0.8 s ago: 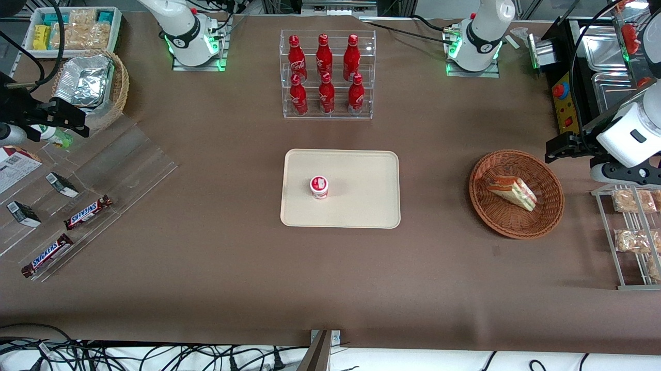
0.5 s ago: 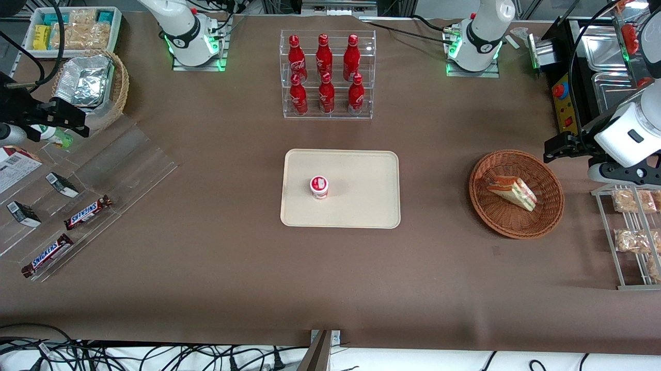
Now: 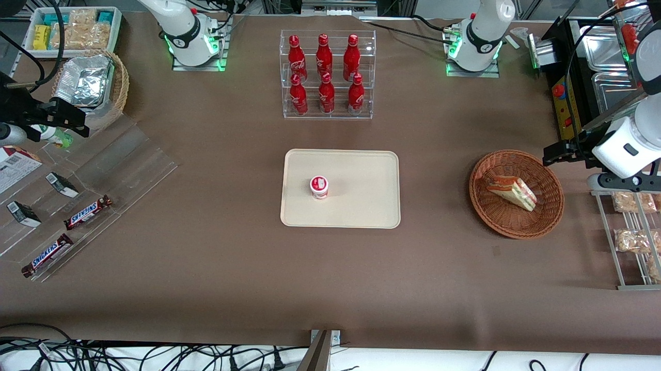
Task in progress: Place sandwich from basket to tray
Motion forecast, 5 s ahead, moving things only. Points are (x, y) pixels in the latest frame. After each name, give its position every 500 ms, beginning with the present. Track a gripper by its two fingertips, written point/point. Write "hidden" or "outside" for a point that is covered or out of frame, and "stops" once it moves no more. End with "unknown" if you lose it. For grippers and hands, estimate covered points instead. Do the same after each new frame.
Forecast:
wrapped triangular sandwich: (513, 192) (513, 192) (513, 192) (513, 192) (513, 192) (513, 192) (513, 192) (517, 192) (531, 186) (536, 180) (497, 176)
gripper: (546, 162)/(585, 164) (539, 173)/(572, 165) (521, 183)/(546, 166) (517, 189)/(534, 169) (515, 194)/(528, 173) (510, 200)/(520, 179) (509, 200)/(517, 181) (511, 196)/(514, 188) (531, 186)/(534, 181) (539, 177)/(543, 173) (493, 170)/(498, 168)

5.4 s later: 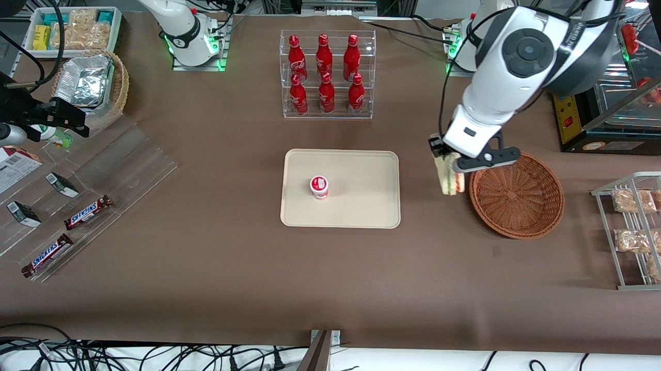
wrapped triangular sandwich: (450, 171) (412, 167) (389, 168) (375, 173) (370, 175) stops
gripper: (443, 158)/(449, 156) (407, 149)/(414, 149) (384, 152)/(392, 153) (372, 162)/(379, 163) (364, 167)/(371, 168) (361, 170)/(369, 170) (356, 171)/(377, 172) (364, 184)/(393, 183) (402, 197)/(435, 189) (425, 202)/(459, 191) (478, 181)/(515, 174)

